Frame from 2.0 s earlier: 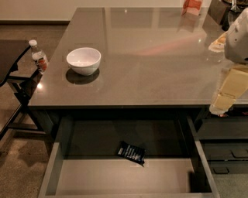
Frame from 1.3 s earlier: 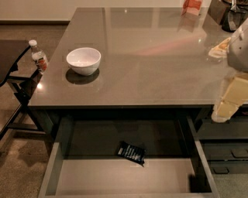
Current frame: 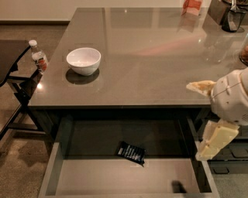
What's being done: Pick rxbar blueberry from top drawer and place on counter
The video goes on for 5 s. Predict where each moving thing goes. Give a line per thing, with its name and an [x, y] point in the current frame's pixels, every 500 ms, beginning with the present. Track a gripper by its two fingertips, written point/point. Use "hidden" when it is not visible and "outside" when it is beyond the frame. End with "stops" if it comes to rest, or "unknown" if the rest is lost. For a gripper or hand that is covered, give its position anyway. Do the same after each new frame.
robot gripper with yellow fingers: [187, 87]/[198, 159] [168, 102]/[178, 169] [159, 113]/[164, 176] [155, 121]/[152, 181] [153, 123]/[148, 182] [152, 122]/[147, 181] [151, 123]/[145, 179] [151, 125]/[141, 178] [149, 128]/[136, 179] [145, 132]/[131, 181] [142, 132]/[127, 179]

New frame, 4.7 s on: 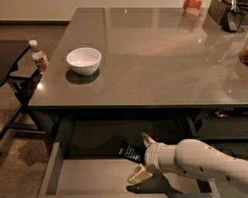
robot gripper with yellow fingers: [143, 133]/[129, 182] [141, 131]/[126, 177] [137, 135]/[125, 169] [132, 142]/[127, 159] [129, 148]/[128, 152] [129, 148]/[128, 152] [129, 148]/[128, 152] [131, 145]/[127, 157] [137, 135]/[125, 170] [142, 128]/[126, 175] [143, 126]/[128, 172]

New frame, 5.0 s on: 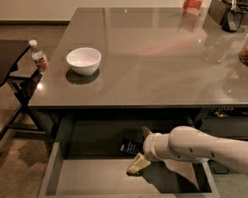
blue rxbar snack bar: [133, 148] [132, 149] [130, 149] [130, 148] [129, 144] [129, 145] [131, 141] [136, 138] [141, 125] [145, 106] [147, 90]
grey drawer with metal handle: [128, 166] [128, 164] [128, 163] [128, 159] [127, 151] stops
robot gripper with yellow fingers: [143, 126]/[128, 172] [139, 132]/[128, 169] [136, 138]/[127, 166] [133, 141]/[127, 161] [133, 138]/[127, 152] [133, 138]/[127, 153] [134, 134]/[129, 150] [139, 130]/[134, 147] [145, 116]/[141, 134] [150, 97]/[146, 115] [152, 81]/[147, 100]

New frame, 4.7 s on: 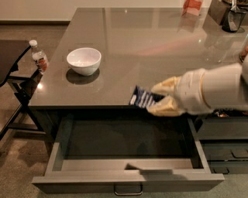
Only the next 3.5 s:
blue rxbar snack bar: [147, 99] [147, 86] [146, 72] [145, 61] [141, 60] [138, 64] stops
robot gripper with yellow fingers: [152, 90]/[147, 109] [152, 77]/[147, 95] [152, 64]/[147, 81] [152, 53]/[146, 69] [148, 53]/[142, 67] [144, 58]/[139, 70] stops

